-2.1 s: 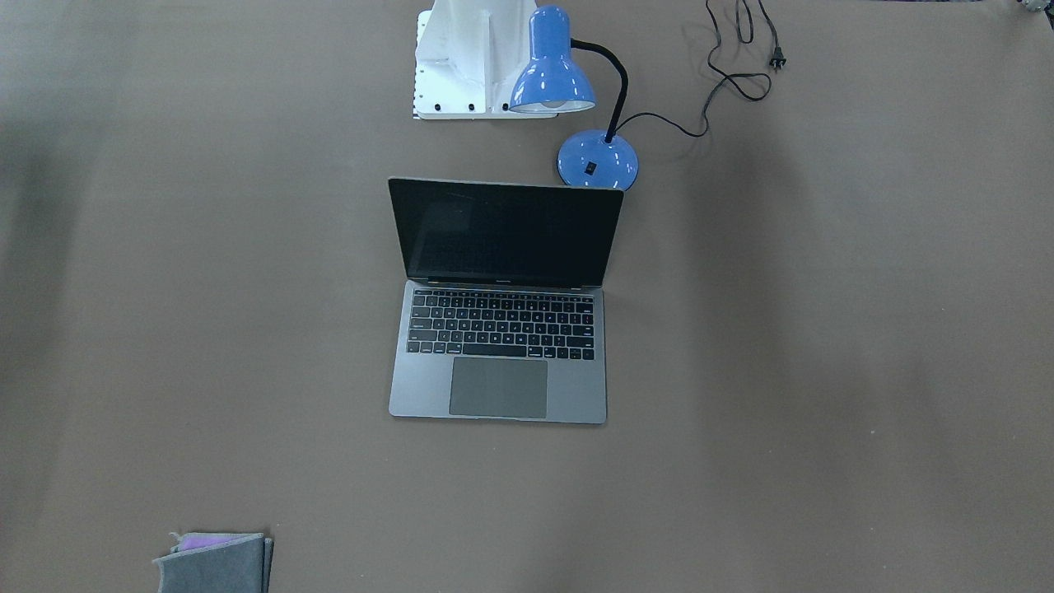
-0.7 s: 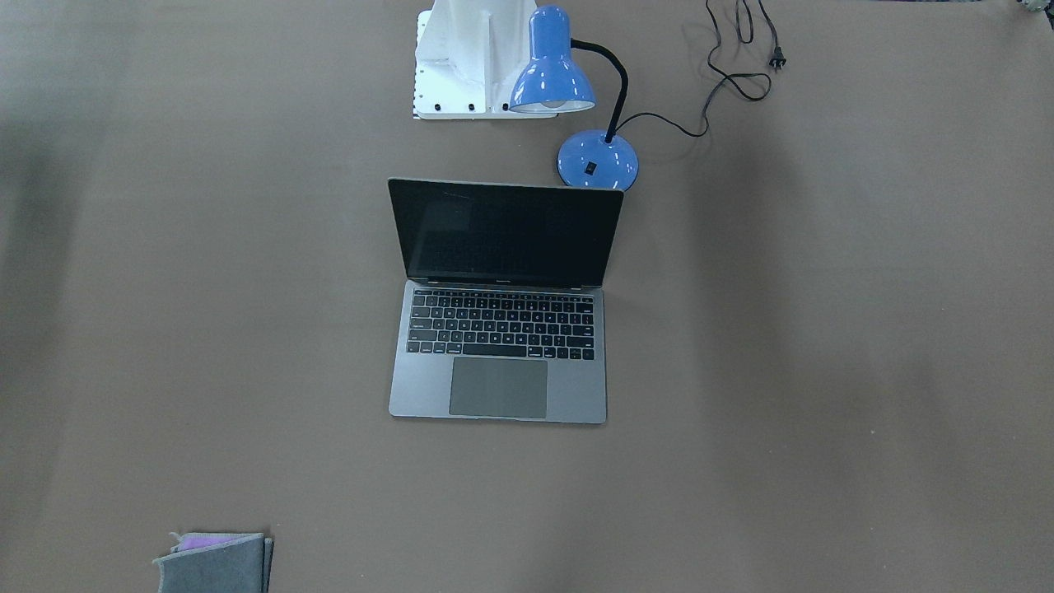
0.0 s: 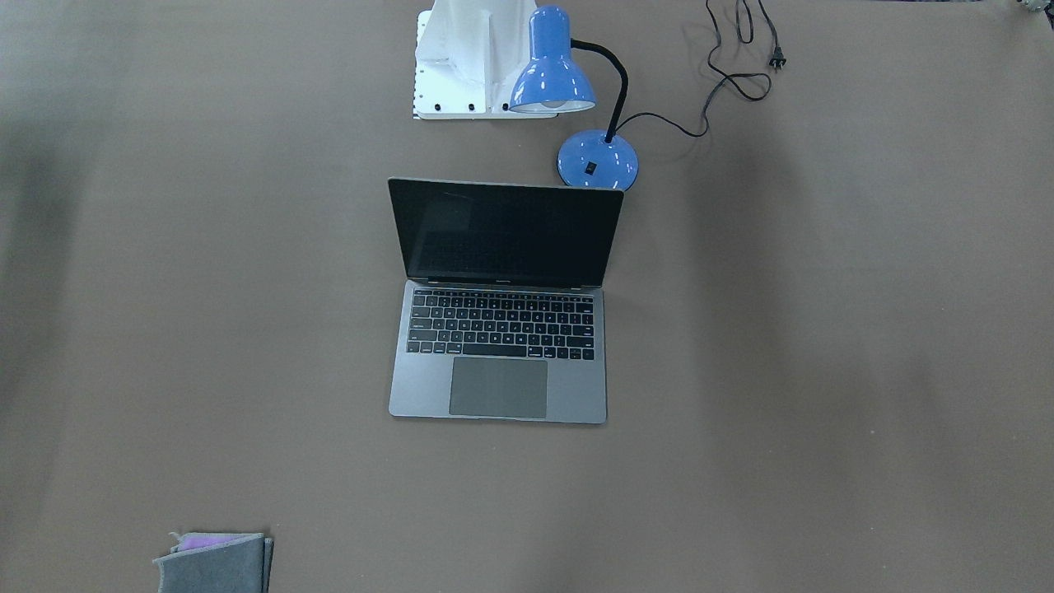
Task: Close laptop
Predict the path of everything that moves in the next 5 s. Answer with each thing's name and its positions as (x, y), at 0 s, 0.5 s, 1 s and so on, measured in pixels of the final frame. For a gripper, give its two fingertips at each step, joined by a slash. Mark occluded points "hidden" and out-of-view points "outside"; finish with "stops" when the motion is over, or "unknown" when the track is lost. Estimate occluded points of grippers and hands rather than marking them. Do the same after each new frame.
silver laptop: (502, 300) (502, 300) (502, 300) (502, 300) (502, 300) (502, 300) (502, 300) (502, 300) (502, 310) (502, 321) (500, 335)
robot's left gripper: outside outside (1015, 217)/(980, 212) (852, 221)/(852, 221) (740, 192)/(740, 192) (667, 166)/(667, 166) (641, 160)/(641, 160) (625, 166)/(625, 166) (597, 192)/(597, 192) (594, 214)/(594, 214) (607, 266)/(607, 266)
robot's right gripper: outside outside (41, 253)/(0, 262) (196, 197)/(196, 197) (340, 157)/(340, 157) (386, 142)/(386, 142) (411, 167)/(411, 167) (411, 185)/(411, 185) (410, 201)/(410, 201) (405, 225)/(405, 225) (404, 276)/(404, 276)

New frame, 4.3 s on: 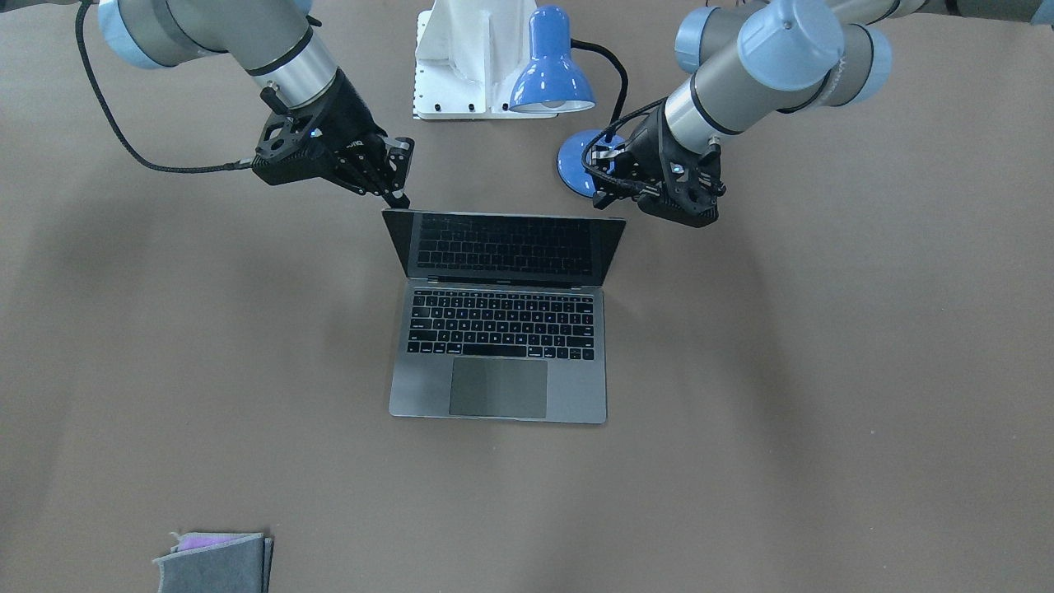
silver laptop: (502, 316) (501, 330) (500, 344) stops
robot's left gripper: (595, 204)/(595, 204) (604, 242)/(604, 242) (606, 309)/(606, 309) (603, 373)/(603, 373) (597, 402)/(597, 402) (589, 410)/(589, 410) (703, 392)/(679, 389) (965, 332)/(895, 315) outside/(1036, 252) outside outside/(1041, 233)
robot's right gripper: (407, 212)/(407, 212) (405, 257)/(405, 257) (408, 310)/(408, 310) (412, 362)/(412, 362) (416, 404)/(416, 404) (417, 413)/(417, 413) (314, 408)/(293, 407) (79, 337)/(16, 345) outside outside outside

